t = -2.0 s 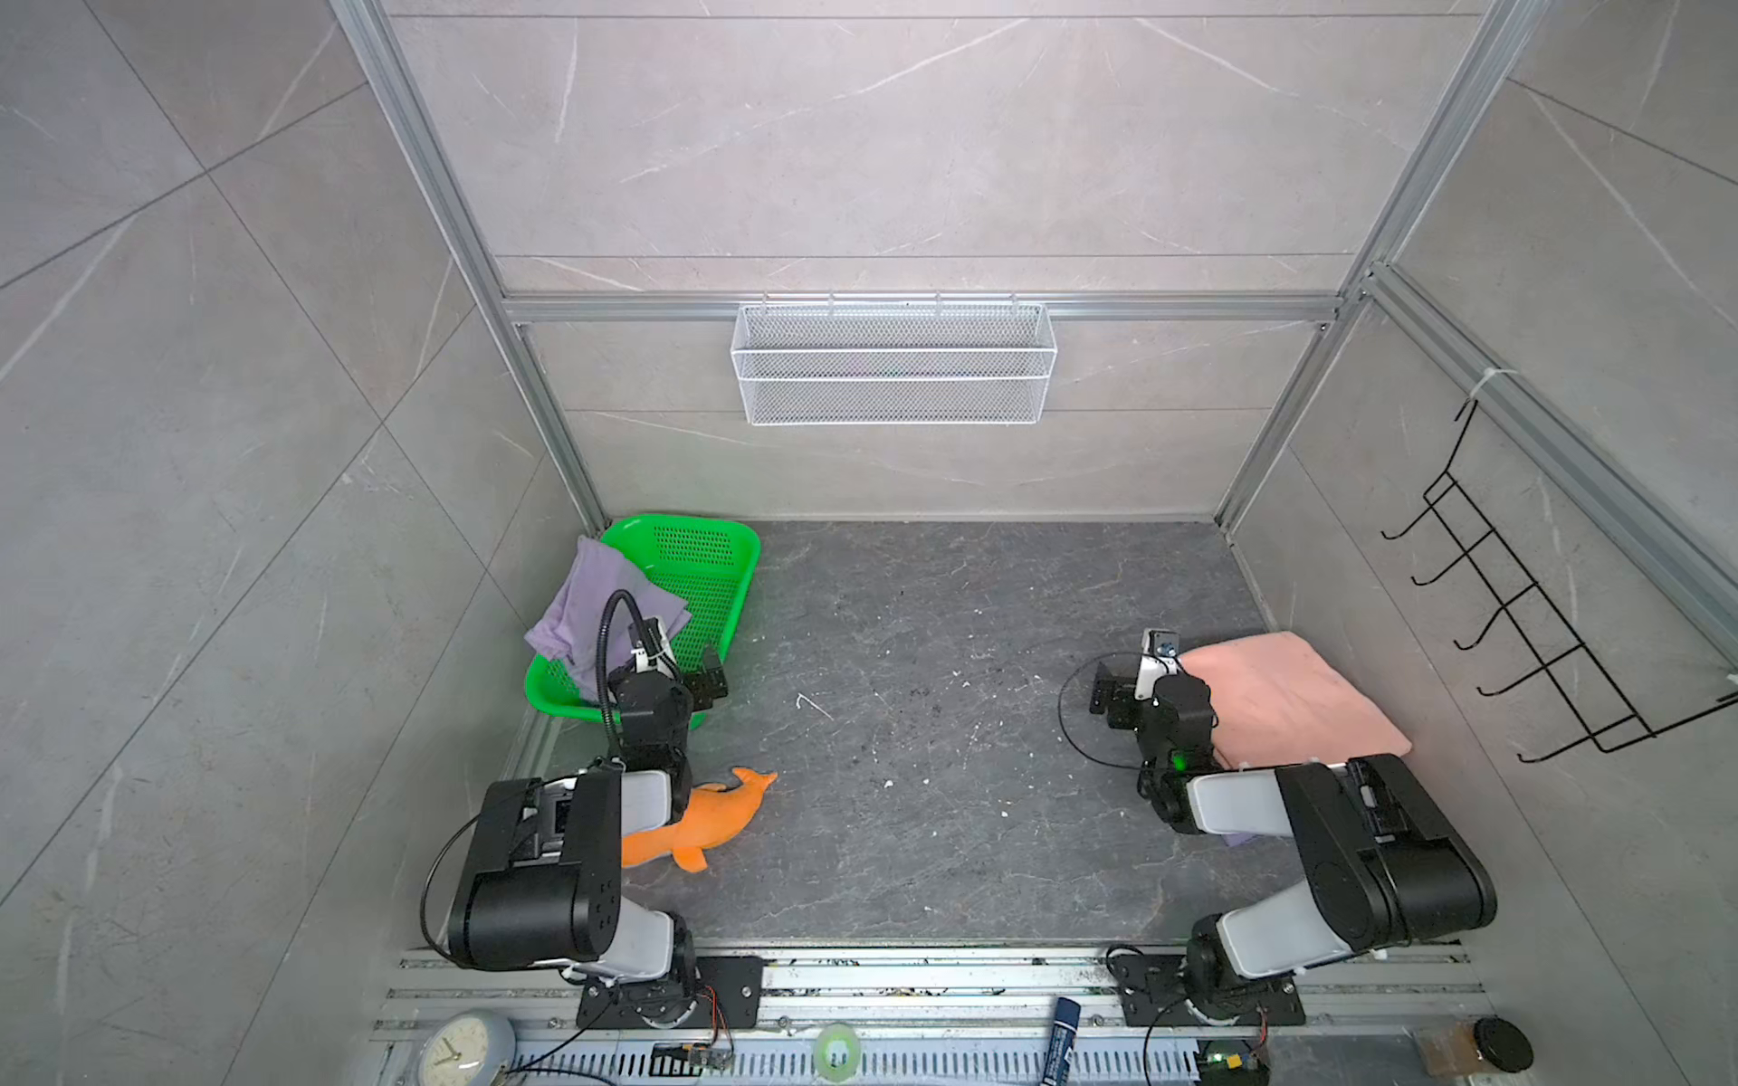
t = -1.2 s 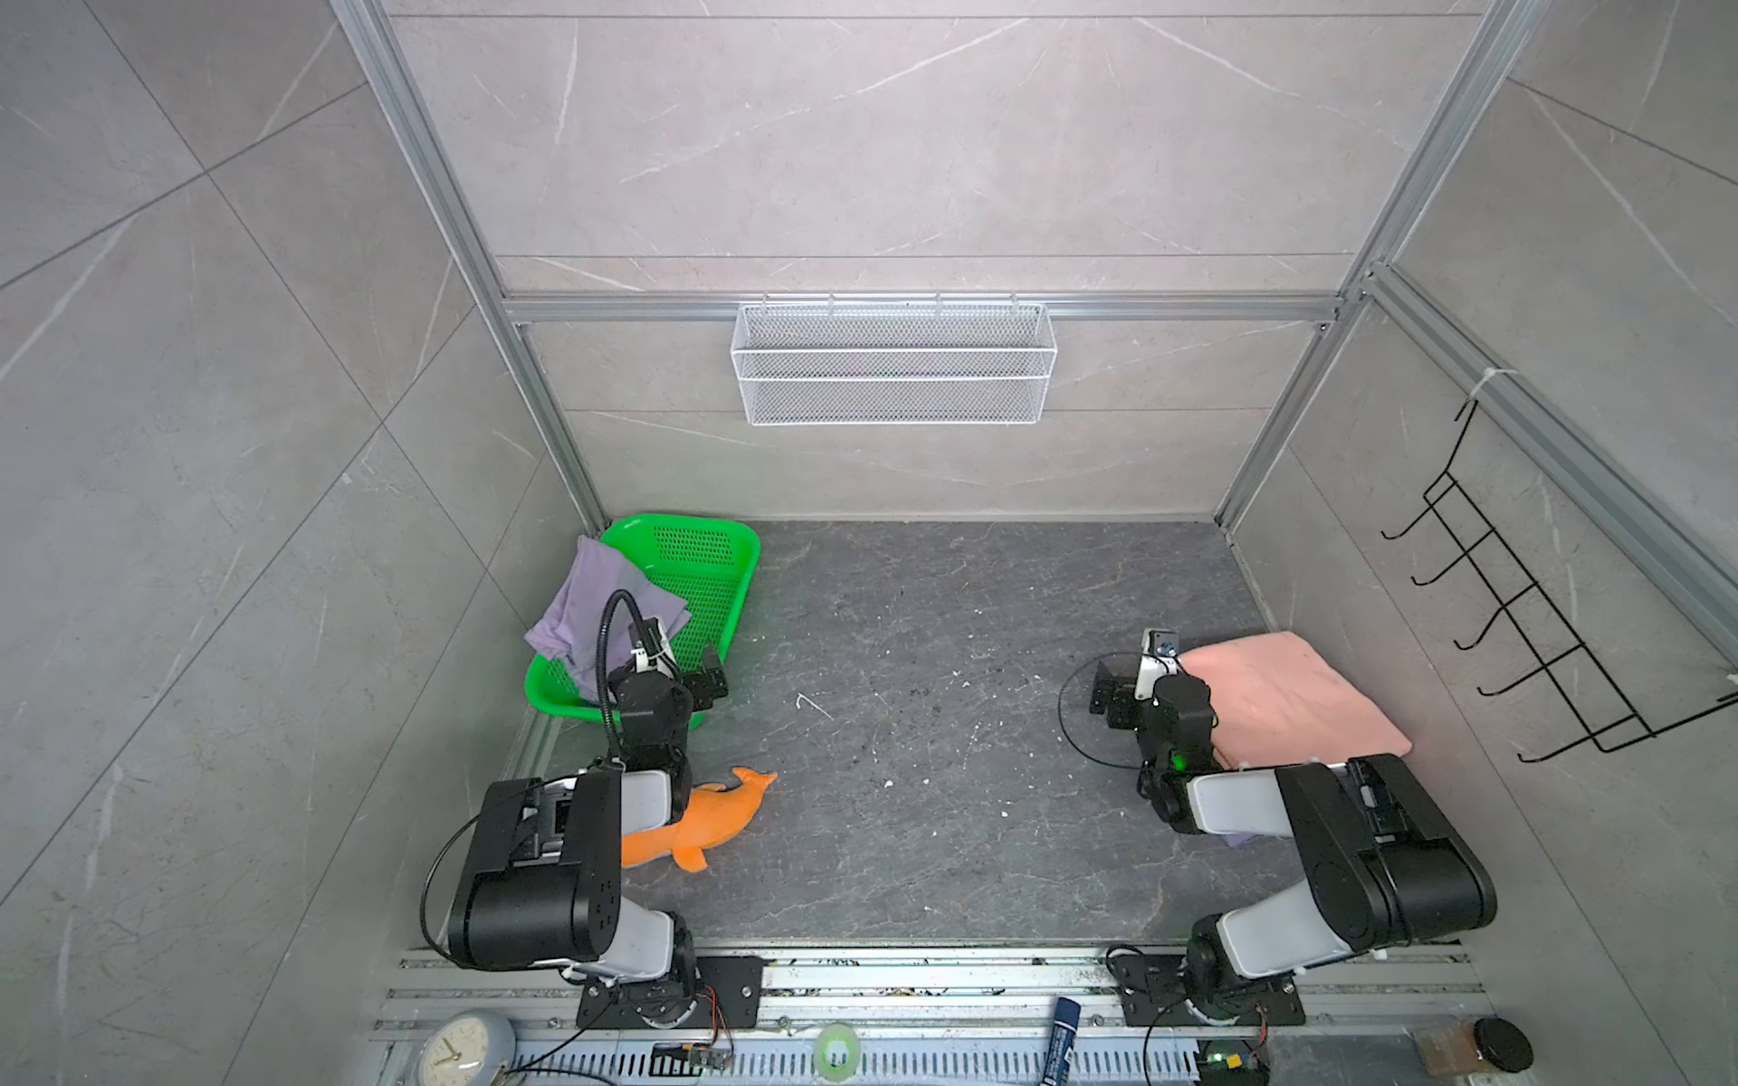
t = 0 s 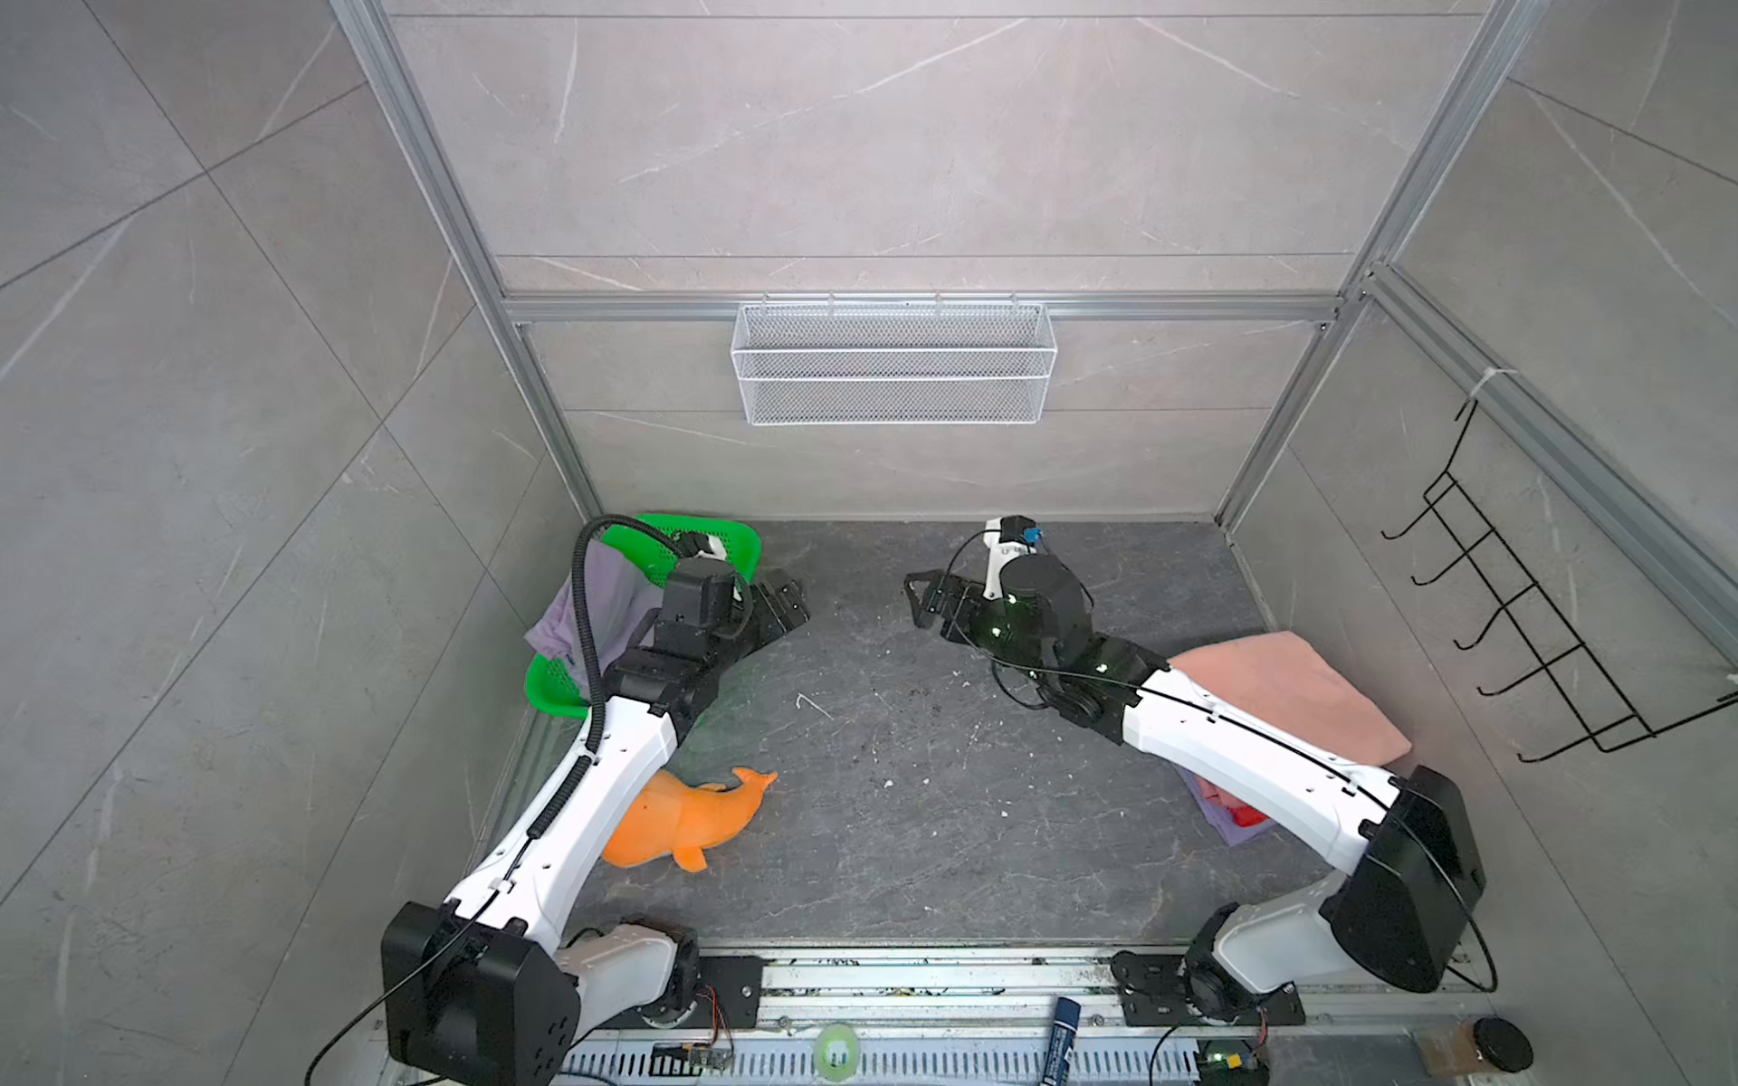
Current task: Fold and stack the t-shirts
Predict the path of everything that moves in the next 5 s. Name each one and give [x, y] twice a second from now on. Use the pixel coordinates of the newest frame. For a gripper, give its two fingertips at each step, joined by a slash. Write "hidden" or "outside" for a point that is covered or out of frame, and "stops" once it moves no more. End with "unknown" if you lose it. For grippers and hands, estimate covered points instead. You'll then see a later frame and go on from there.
purple t-shirt: [606, 619] [606, 619] [613, 606] [651, 541] [689, 476] [809, 470] [917, 633] [929, 657] [928, 657] [927, 655] [977, 628]
robot's left gripper: [743, 619]/[799, 583] [665, 583]/[724, 554] [579, 614]/[628, 603] [597, 619]/[598, 619] [605, 524]/[609, 523] [768, 459]/[770, 457] [803, 601]/[851, 564] [831, 675]/[853, 661] [847, 674]/[858, 667] [866, 656]/[866, 655] [882, 512]/[883, 512]
robot's right gripper: [908, 579]/[964, 593] [903, 534]/[962, 554] [910, 537]/[972, 557] [912, 533]/[974, 554] [919, 530]/[983, 551] [976, 518]/[1045, 536] [1017, 573]/[1084, 590] [965, 670]/[1019, 682] [963, 713]/[1010, 727] [976, 709]/[980, 710] [1072, 529]/[1077, 531]

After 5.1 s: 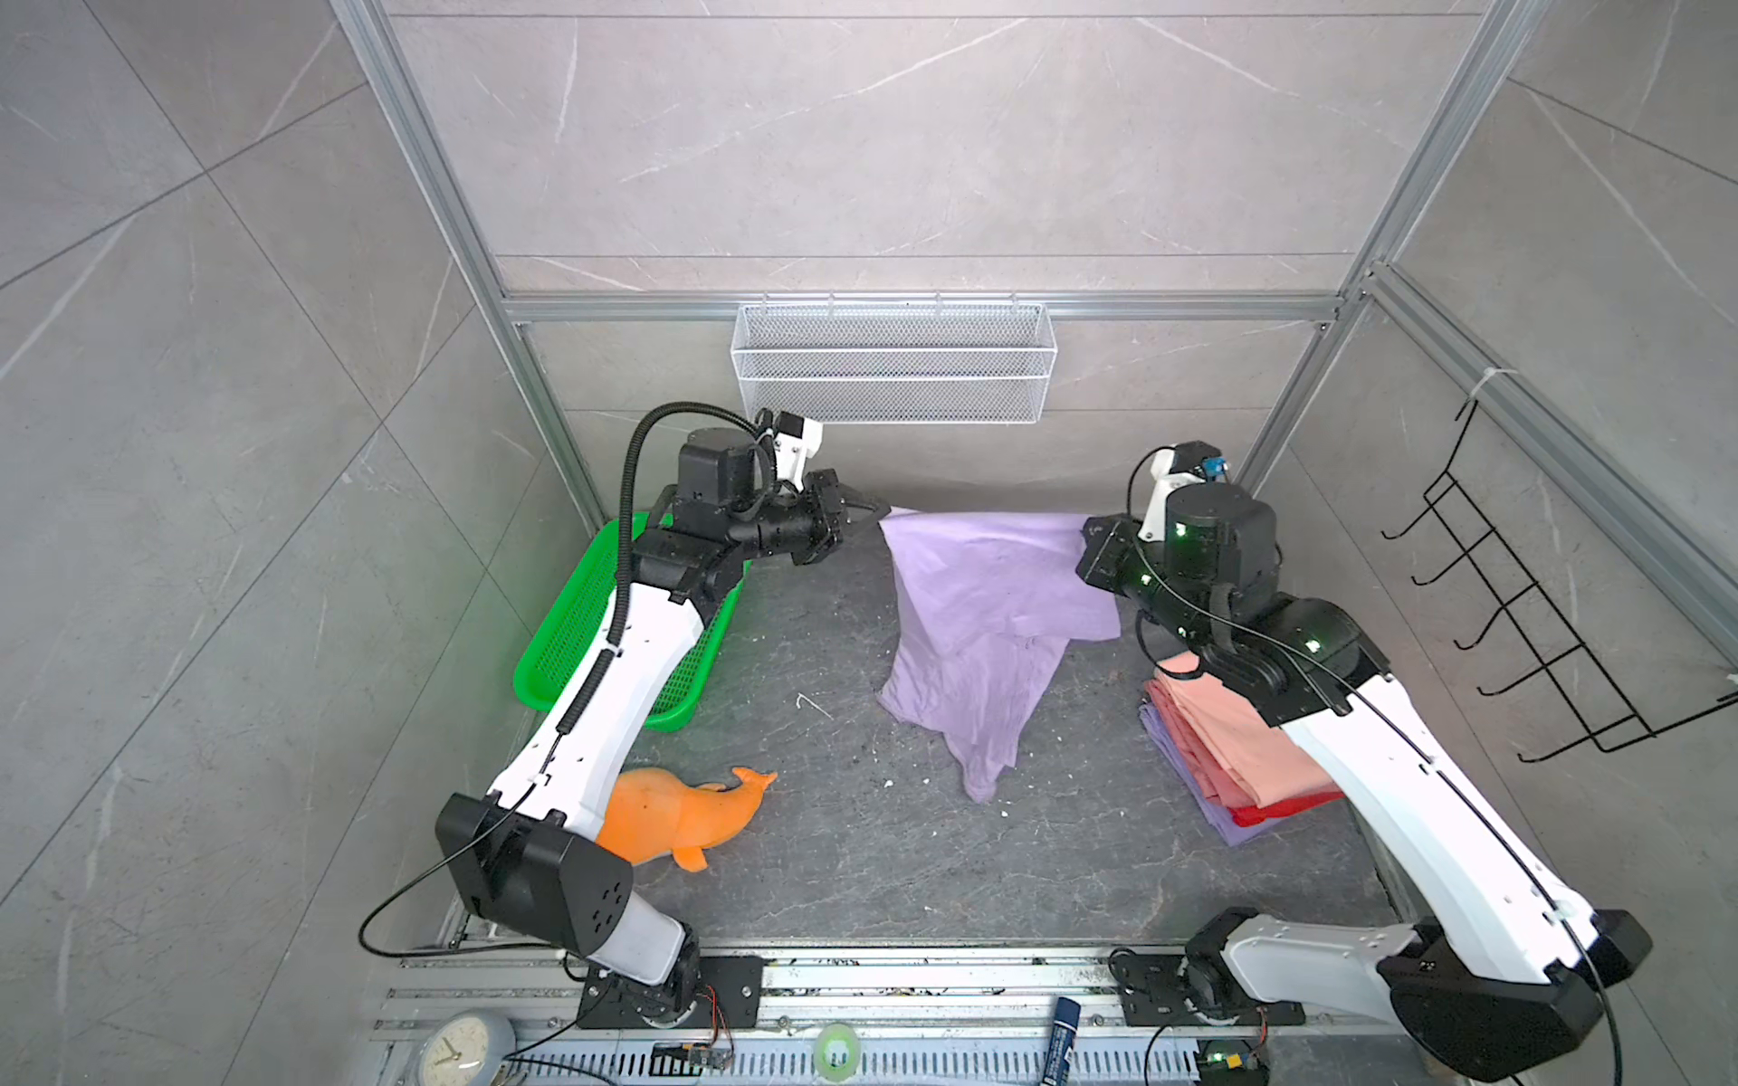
purple t-shirt: [988, 622] [926, 663] [908, 665] [894, 668] [894, 668] [894, 668] [894, 668] [896, 670] [905, 675] [908, 682] [909, 692]
robot's left gripper: [885, 507]/[886, 507] [950, 585]/[951, 584] [906, 539]/[907, 538] [841, 601]/[867, 591] [877, 727]/[904, 729] [873, 725]/[896, 727] [871, 725]/[880, 726] [877, 721]/[879, 721] [895, 658]/[897, 658] [869, 713]/[870, 713] [869, 727]/[871, 727]
robot's right gripper: [1088, 523]/[1093, 525] [1159, 416]/[1169, 417] [1065, 530]/[1076, 530] [1010, 645]/[1038, 651] [968, 674]/[996, 683] [979, 693]/[1008, 704] [974, 689]/[1002, 702] [959, 688]/[987, 704] [928, 712]/[955, 729] [941, 727]/[973, 741] [959, 737]/[992, 750]

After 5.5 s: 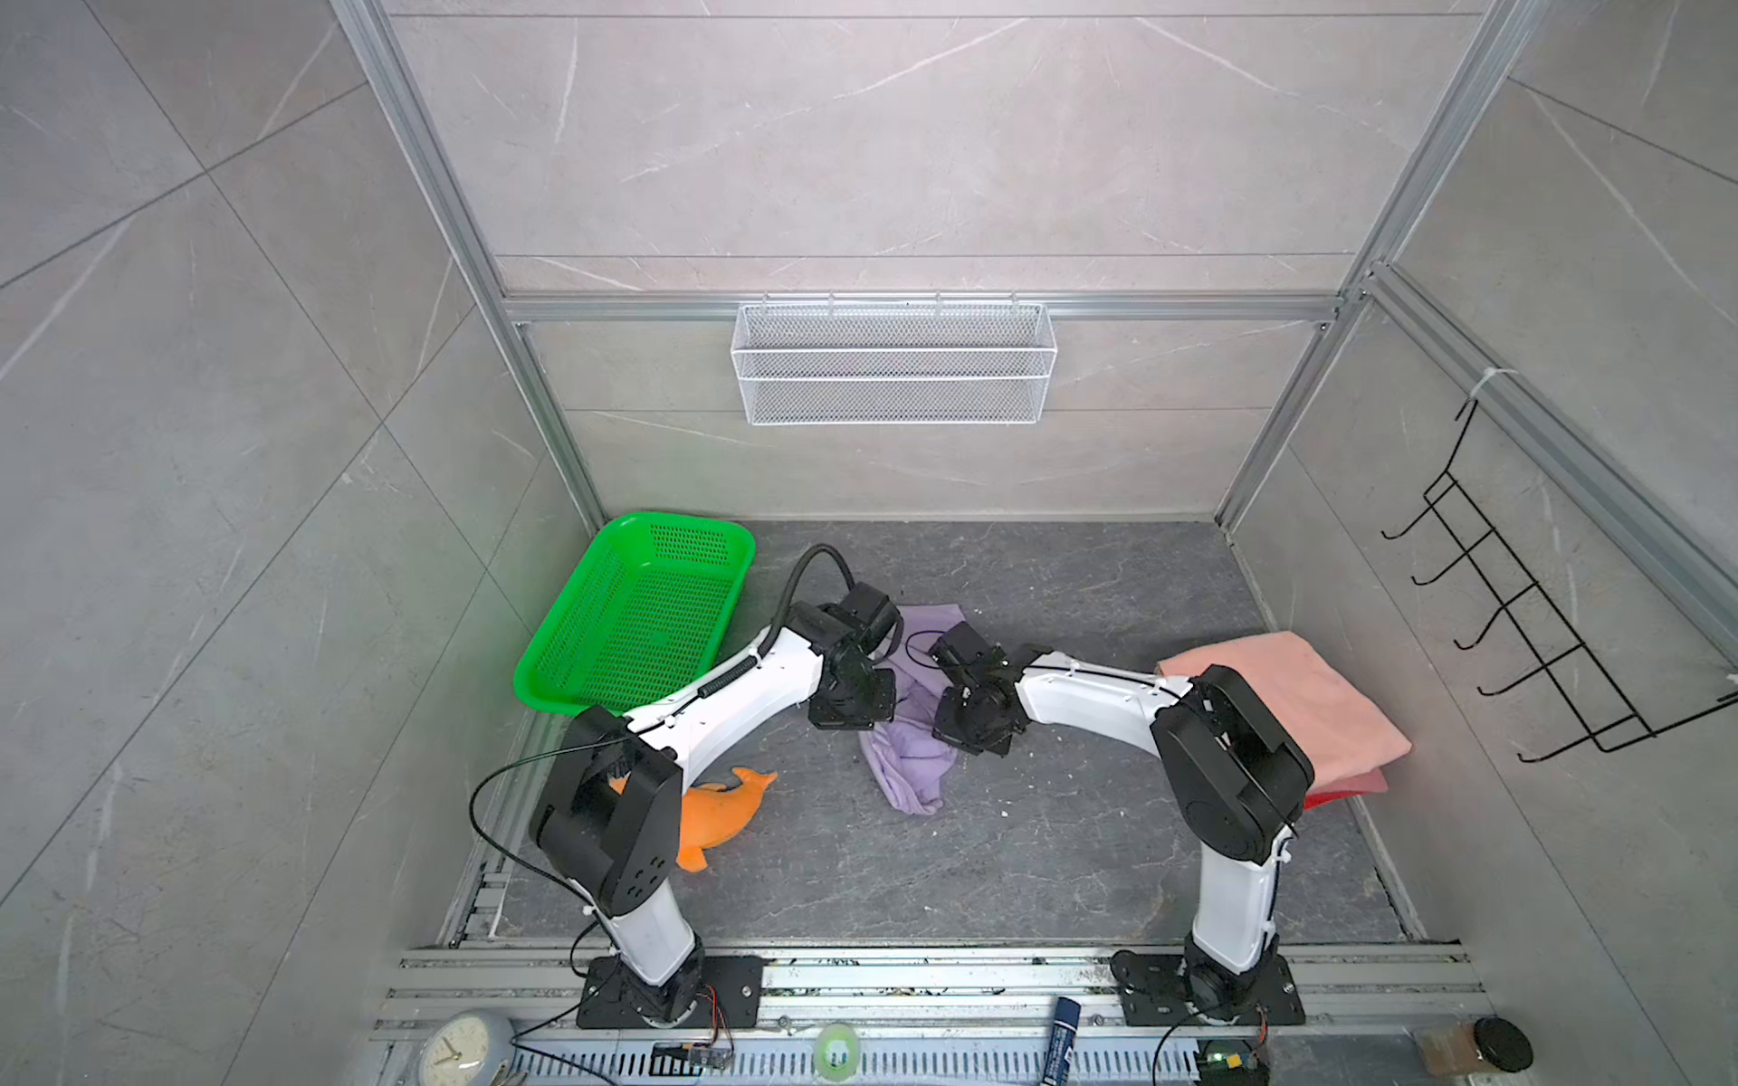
purple t-shirt: [910, 703] [940, 646] [969, 589] [952, 613] [935, 636] [931, 641] [926, 642] [926, 648] [921, 652] stops
robot's left gripper: [869, 722]/[871, 722] [803, 624]/[805, 623] [819, 479]/[821, 478] [829, 364]/[830, 364] [768, 546]/[799, 528] [834, 627]/[873, 616] [892, 667]/[924, 651] [867, 673]/[896, 652] [819, 637]/[849, 622] [847, 663]/[880, 654] [827, 695]/[860, 684]
robot's right gripper: [954, 742]/[955, 742] [1055, 545]/[1056, 546] [1182, 457]/[1183, 458] [1274, 381]/[1275, 382] [1137, 649]/[1162, 687] [1022, 563]/[1060, 586] [967, 585]/[997, 600] [968, 652]/[995, 667] [921, 693]/[953, 706] [1009, 556]/[1041, 573] [1012, 554]/[1043, 560]

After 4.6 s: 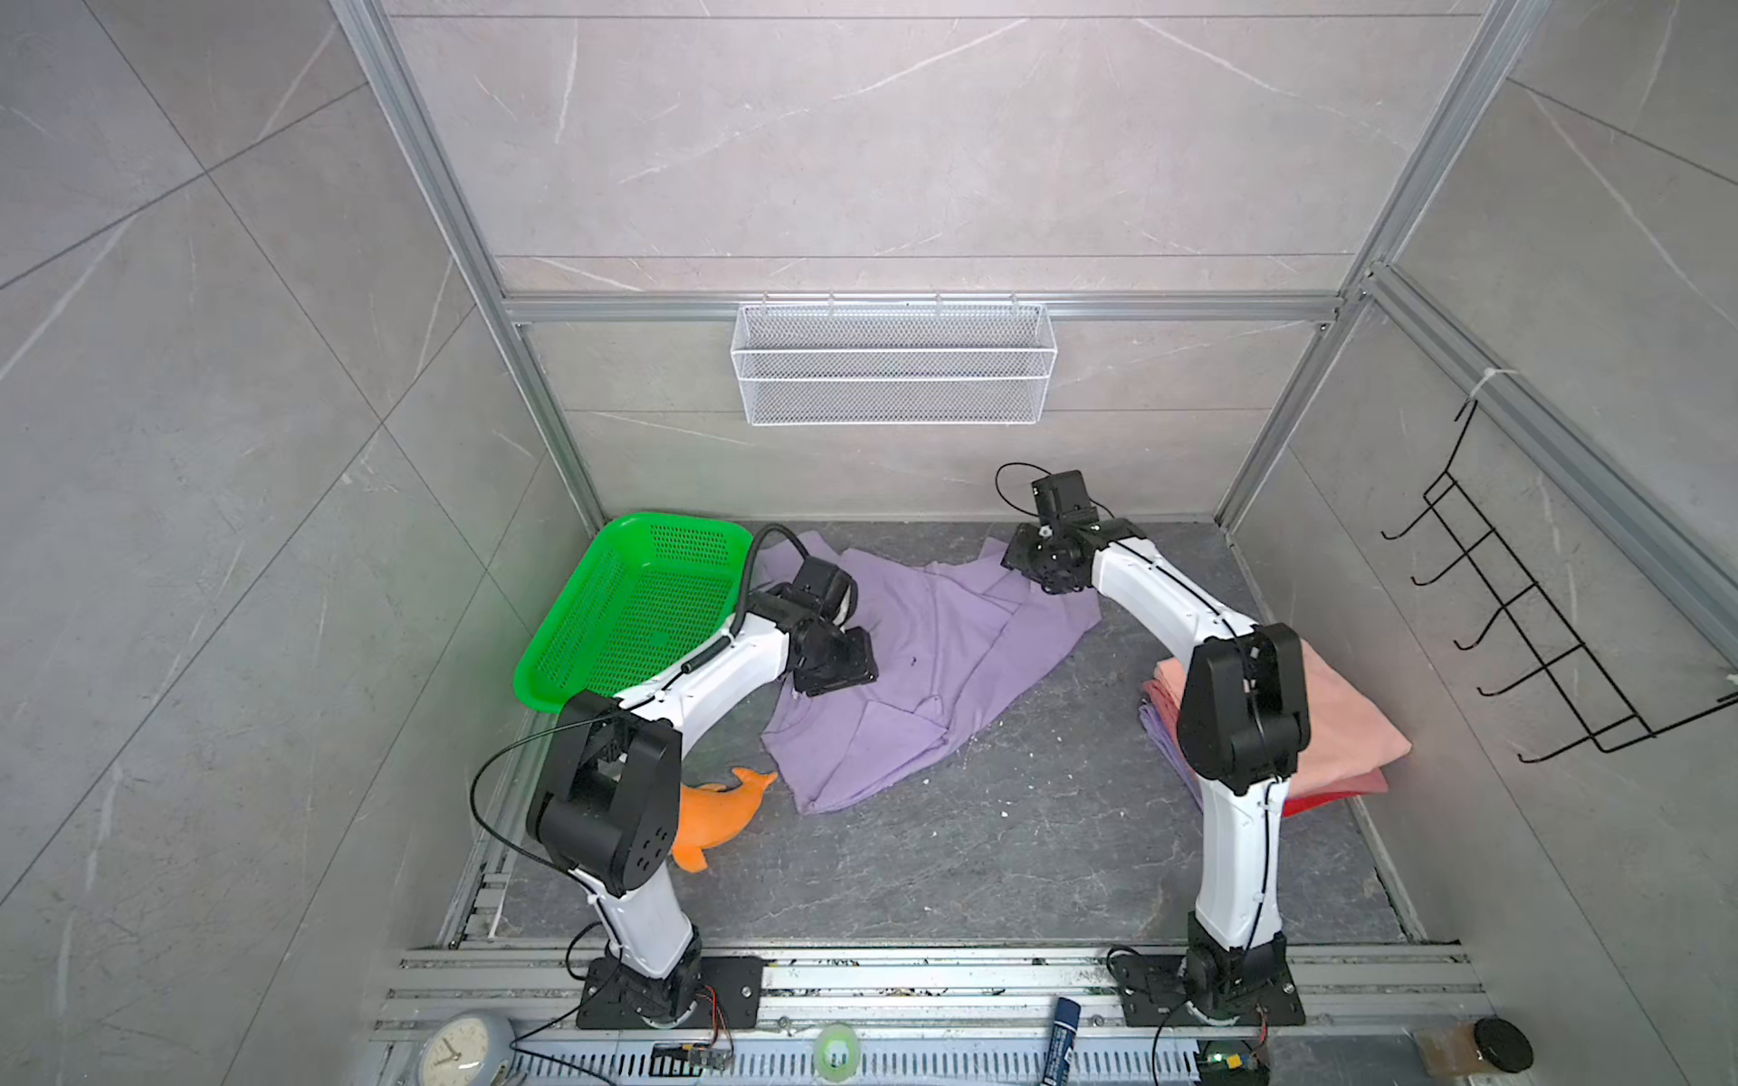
robot's left gripper: [841, 681]/[874, 672] [826, 694]/[859, 683] [821, 696]/[853, 684] [858, 700]/[892, 693] [865, 711]/[895, 706] [872, 710]/[891, 707] [879, 708]/[883, 707] [879, 708]/[884, 707] [876, 689]/[878, 688] [896, 775]/[898, 775] [793, 737]/[833, 729]
robot's right gripper: [1009, 554]/[1041, 569] [1013, 556]/[1044, 561] [1048, 577]/[1055, 578] [1069, 584]/[1070, 584] [1097, 617]/[1098, 617] [1103, 611]/[1104, 611] [1103, 611]/[1104, 611] [1102, 616]/[1103, 617] [1116, 610]/[1117, 611] [1163, 637]/[1164, 637] [1177, 660]/[1179, 660]

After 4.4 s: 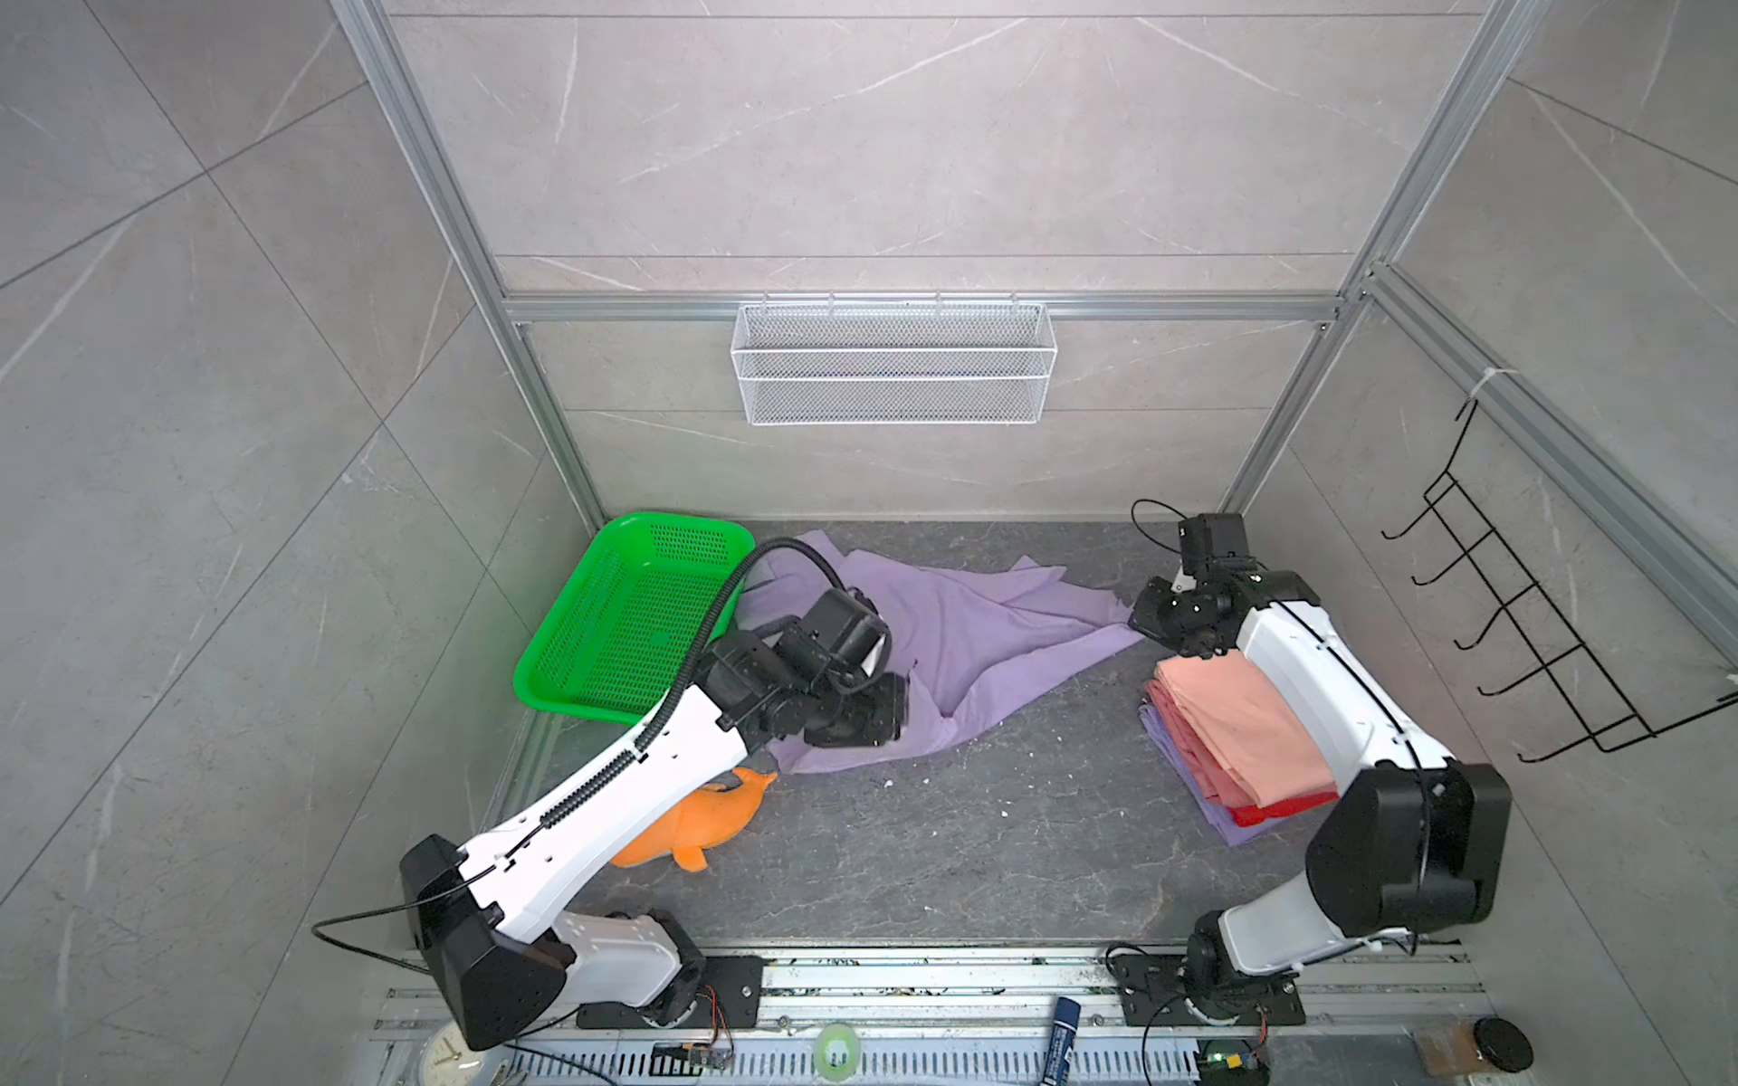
purple t-shirt: [923, 646] [924, 676] [926, 706] [920, 698] [912, 676] [904, 657] [905, 657] [912, 657] [912, 657] [912, 657] [904, 638]
robot's left gripper: [894, 725]/[896, 725] [801, 761]/[841, 757] [821, 718]/[855, 708] [840, 712]/[870, 702] [836, 638]/[861, 625] [826, 597]/[848, 585] [809, 650]/[837, 639] [802, 708]/[831, 696] [824, 722]/[851, 711] [817, 725]/[843, 712] [806, 698]/[829, 682]
robot's right gripper: [1148, 626]/[1150, 626] [1178, 660]/[1179, 661] [1173, 657]/[1175, 658] [1171, 660]/[1172, 661] [1145, 644]/[1146, 645] [1129, 601]/[1130, 602] [1138, 620]/[1146, 626] [1149, 651]/[1171, 670] [1043, 641]/[1063, 658] [1009, 634]/[1029, 649] [972, 577]/[989, 591]

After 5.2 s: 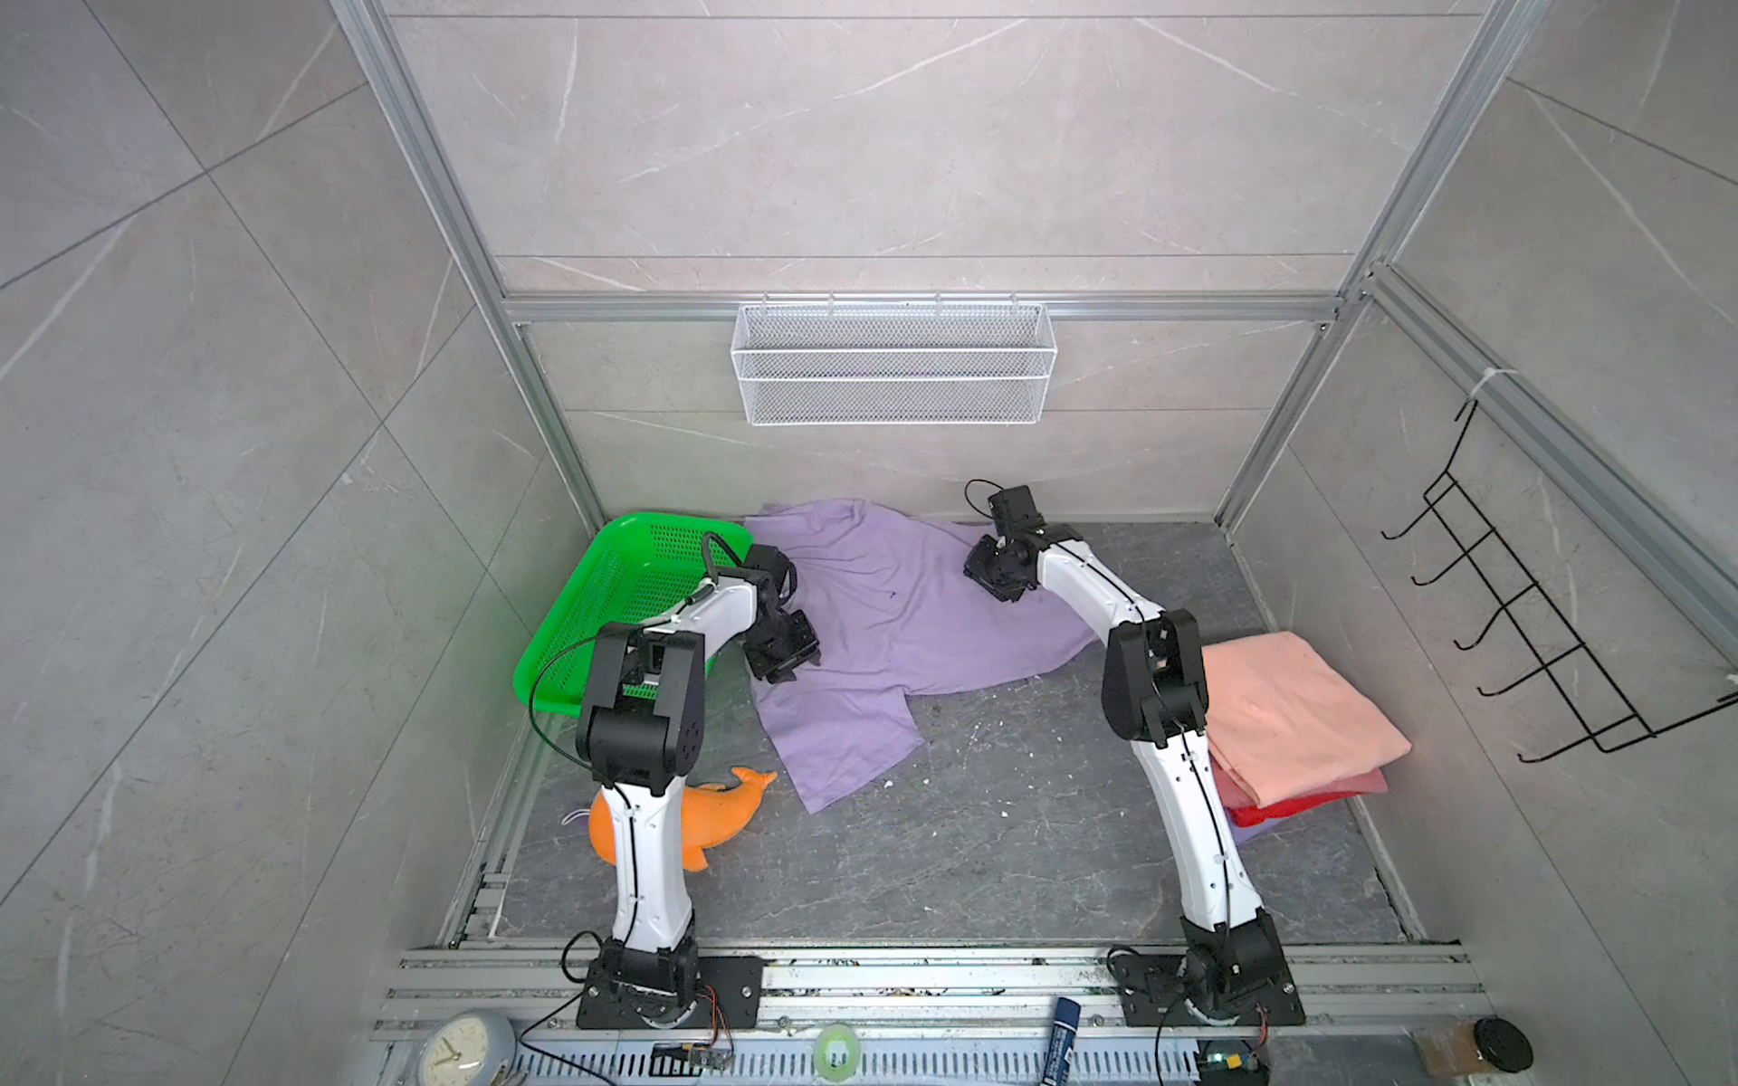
purple t-shirt: [902, 624] [906, 621] [910, 619] [910, 618] [910, 615] [910, 614] [924, 602] [959, 573] [1002, 553] [990, 562] [944, 544]
robot's left gripper: [795, 676]/[817, 662] [786, 685]/[812, 670] [795, 804]/[829, 787] [816, 798]/[829, 789] [825, 766]/[826, 765] [823, 742]/[825, 741] [823, 719]/[824, 718] [806, 507]/[808, 507] [666, 370]/[669, 370] [764, 320]/[766, 319] [689, 319]/[691, 319]
robot's right gripper: [968, 571]/[986, 583] [1050, 531]/[1078, 550] [1126, 585]/[1164, 617] [1133, 595]/[1170, 628] [1116, 619]/[1145, 646] [1119, 624]/[1144, 649] [1127, 621]/[1128, 622] [1186, 488]/[1187, 489] [1367, 332]/[1368, 333] [1217, 349]/[1218, 350] [1276, 278]/[1277, 279]

